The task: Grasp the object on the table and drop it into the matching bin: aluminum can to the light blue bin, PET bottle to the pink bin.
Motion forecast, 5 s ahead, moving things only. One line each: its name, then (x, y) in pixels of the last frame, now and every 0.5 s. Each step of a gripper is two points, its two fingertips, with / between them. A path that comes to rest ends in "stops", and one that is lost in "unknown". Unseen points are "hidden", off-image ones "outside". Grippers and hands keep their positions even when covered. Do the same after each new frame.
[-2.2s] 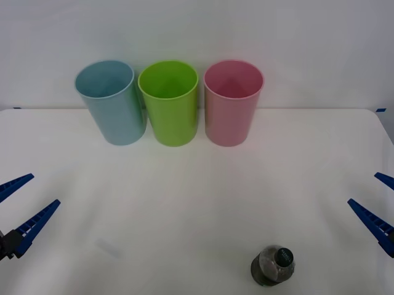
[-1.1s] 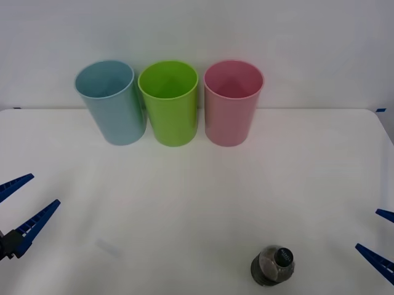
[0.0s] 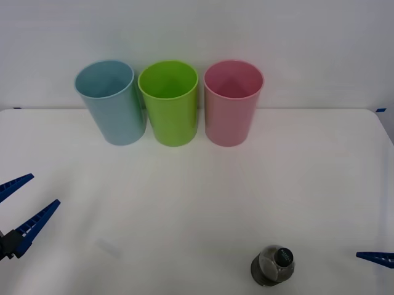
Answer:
PET bottle with black cap: (273, 265) (273, 265) (273, 265) (273, 265) (273, 265) (273, 265) (273, 265) (274, 266) (272, 246) (269, 221) (273, 172)
robot's right gripper: outside/(361, 256) outside/(342, 254) outside/(318, 257) outside/(295, 255) outside/(277, 248) (257, 290)/(265, 243) (255, 283)/(262, 246) (257, 268)/(260, 257) (256, 254)/(259, 243) (251, 220)/(255, 210) (251, 173)/(257, 164)

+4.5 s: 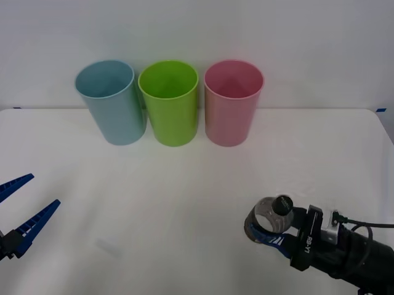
PET bottle with black cap: (269, 219) (273, 168) (278, 117) (269, 74) (255, 51) (240, 37) (241, 36) (235, 63) (230, 90) (225, 112) (225, 112)
robot's right gripper: (250, 218)/(255, 207) (252, 170)/(258, 161) (257, 114)/(264, 108) (252, 68)/(259, 63) (235, 42)/(242, 39) (226, 31)/(233, 29) (226, 30)/(235, 28) (216, 32)/(248, 25) (222, 40)/(253, 32) (235, 64)/(266, 50) (248, 115)/(279, 93)

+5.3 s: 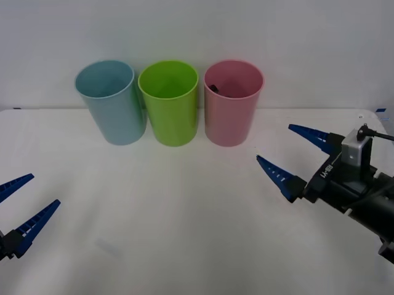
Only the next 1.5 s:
robot's right gripper: (260, 155)/(290, 126) (288, 198)/(316, 163) (319, 228)/(345, 191) (353, 237)/(379, 201)

